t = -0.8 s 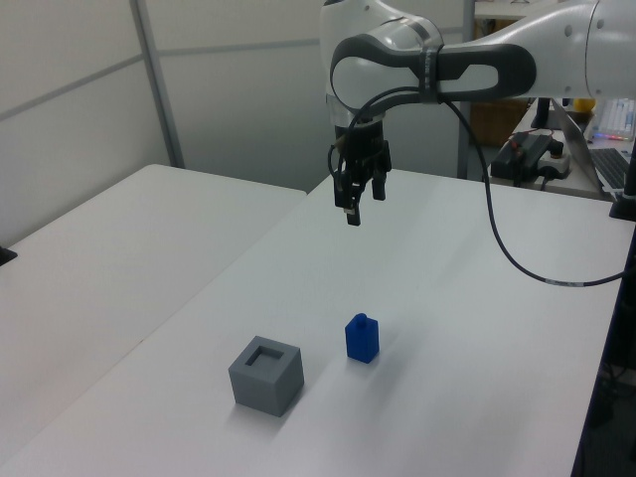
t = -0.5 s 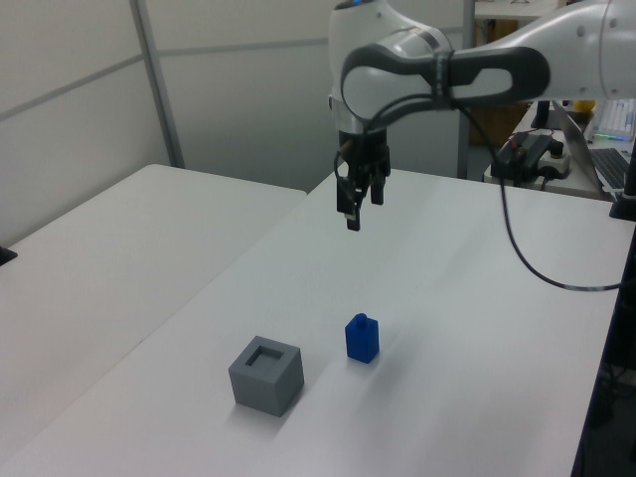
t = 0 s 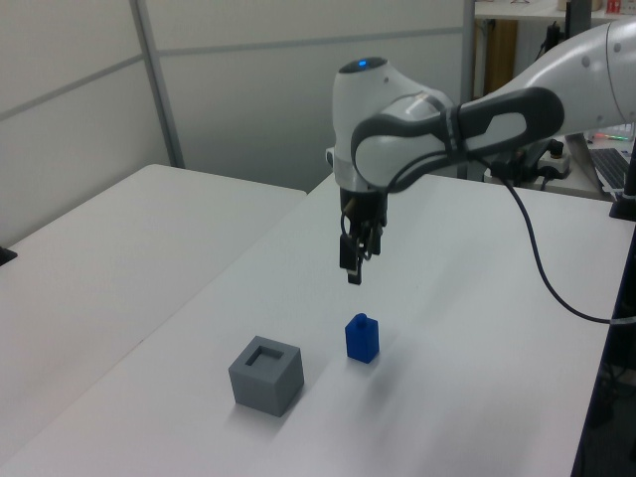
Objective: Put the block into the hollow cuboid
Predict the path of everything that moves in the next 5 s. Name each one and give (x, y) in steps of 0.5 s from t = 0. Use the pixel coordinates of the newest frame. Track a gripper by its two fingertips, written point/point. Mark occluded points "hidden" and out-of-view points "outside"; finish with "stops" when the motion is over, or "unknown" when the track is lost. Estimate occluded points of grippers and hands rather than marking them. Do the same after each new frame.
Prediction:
blue block: (362, 339) (362, 339) (362, 338) (361, 337) (346, 328) (303, 305) (272, 318) (263, 343) (264, 348) stops
gripper: (374, 255)/(355, 283) (385, 290)/(371, 319) (386, 309)/(372, 339) (375, 316)/(366, 337) (360, 313)/(353, 329) (319, 287)/(306, 301) (286, 302)/(270, 315) (278, 323)/(262, 338) (279, 327)/(263, 342) (282, 323)/(261, 343) (302, 282)/(276, 312)

